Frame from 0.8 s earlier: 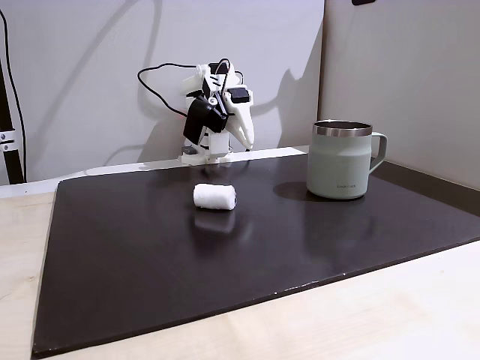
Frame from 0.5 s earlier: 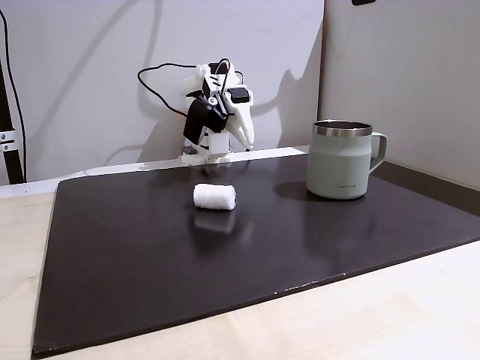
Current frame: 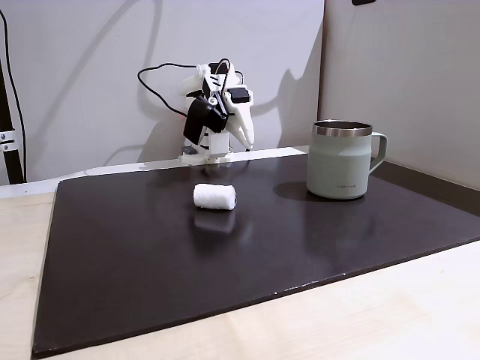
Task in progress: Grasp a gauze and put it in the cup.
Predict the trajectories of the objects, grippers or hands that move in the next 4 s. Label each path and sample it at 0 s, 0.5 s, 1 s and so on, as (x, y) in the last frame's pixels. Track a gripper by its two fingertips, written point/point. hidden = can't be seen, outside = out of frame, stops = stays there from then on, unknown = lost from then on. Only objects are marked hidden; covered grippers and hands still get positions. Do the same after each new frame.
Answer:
white gauze roll: (215, 196) (215, 196) (215, 196) (215, 196) (215, 196) (213, 194) (235, 139) (280, 77) (334, 82)
white robot gripper: (252, 146)/(248, 148) (247, 147)/(244, 148) (236, 131)/(235, 137) (223, 161)/(222, 158) (215, 191)/(215, 184) (209, 206)/(210, 197) (231, 152)/(231, 145) (281, 90)/(275, 86) (340, 95)/(327, 91)

